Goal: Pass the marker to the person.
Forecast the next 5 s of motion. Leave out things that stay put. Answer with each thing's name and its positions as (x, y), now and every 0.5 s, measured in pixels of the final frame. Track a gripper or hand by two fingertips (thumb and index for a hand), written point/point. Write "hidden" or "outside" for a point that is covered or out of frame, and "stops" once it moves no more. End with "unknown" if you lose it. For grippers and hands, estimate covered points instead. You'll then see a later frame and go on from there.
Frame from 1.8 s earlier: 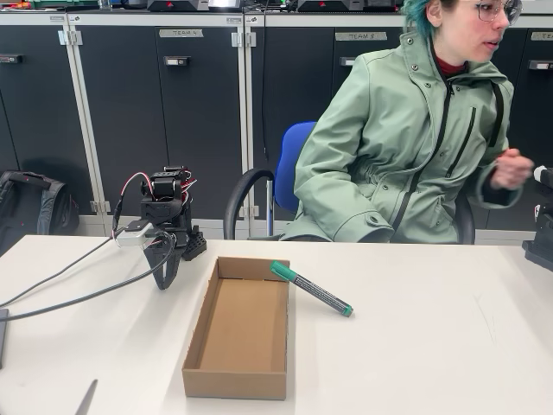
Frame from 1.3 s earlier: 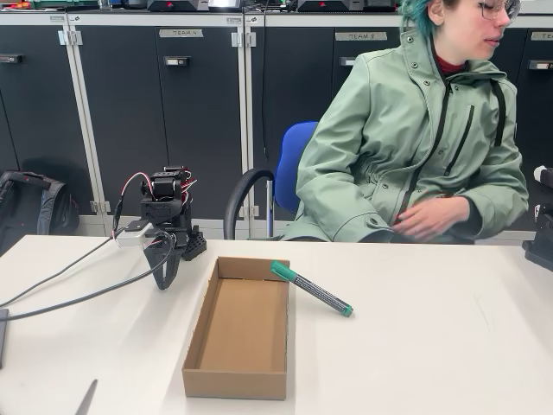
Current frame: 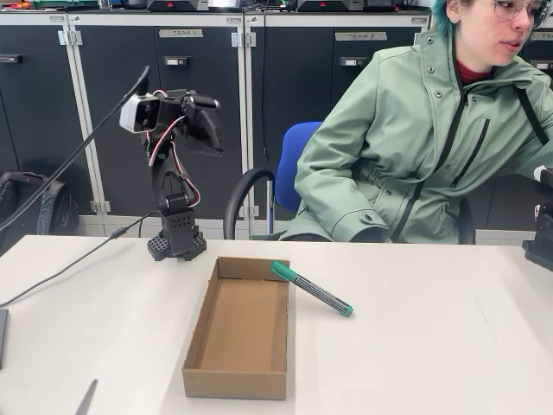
person's hand: outside outside (532, 299)/(485, 341) (528, 308)/(478, 357) (520, 322)/(467, 384) (518, 322)/(465, 384) (512, 321)/(462, 378) (504, 321)/(458, 367) (501, 320)/(455, 361) stops
gripper: (223, 158)/(224, 158) (298, 156)/(298, 156) (302, 216)/(303, 216) (295, 244)/(296, 244) (307, 251)/(307, 251) (323, 252)/(323, 252) (328, 256)/(329, 256) (341, 251)/(341, 251) (330, 266)/(330, 266) (321, 272)/(322, 271) (325, 266)/(326, 266)

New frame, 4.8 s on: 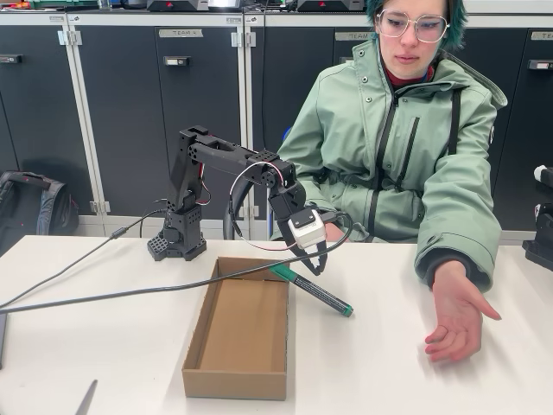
gripper: (325, 270)/(325, 270) (319, 266)/(332, 259) (310, 263)/(328, 255) (312, 269)/(330, 259) (308, 282)/(328, 271) (304, 287)/(325, 274) (304, 288)/(325, 275) (297, 292)/(319, 280) (297, 293)/(314, 283) (295, 294)/(303, 289) (294, 294)/(300, 291)

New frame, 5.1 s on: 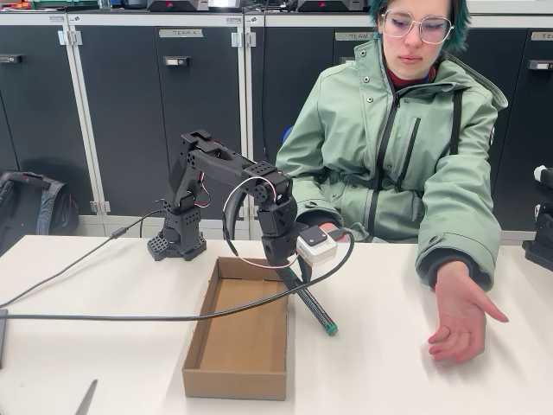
green marker: (305, 296) (308, 297) (309, 275) (314, 218) (326, 183) (353, 214) (380, 260) (401, 259) (410, 270) (409, 285) (399, 303)
person's hand: (508, 321)/(457, 361) (508, 321)/(457, 361) (508, 321)/(457, 361) (507, 320)/(455, 360) (507, 321)/(454, 361) (504, 322)/(451, 361) (498, 322)/(443, 361) (493, 321)/(437, 363) (489, 321)/(431, 362) (482, 319)/(420, 360) (472, 317)/(403, 360)
gripper: (296, 295)/(303, 291) (304, 291)/(310, 287) (305, 271)/(311, 268) (304, 210)/(310, 207) (317, 181)/(322, 175) (343, 211)/(349, 205) (372, 253)/(377, 247) (393, 255)/(398, 248) (410, 252)/(413, 245) (403, 282)/(408, 274) (391, 296)/(396, 290)

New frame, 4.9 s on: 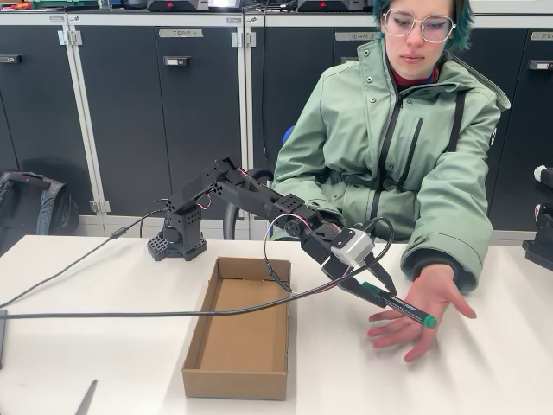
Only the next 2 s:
green marker: (398, 304) (404, 298) (392, 325) (405, 292) (418, 258)
person's hand: (475, 316)/(406, 360) (461, 319)/(389, 362) (457, 318)/(389, 358) (444, 286)/(402, 317) (430, 254)/(415, 275)
gripper: (391, 298)/(396, 291) (394, 291)/(399, 285) (391, 294)/(414, 265) (388, 246)/(412, 212) (367, 243)/(367, 243)

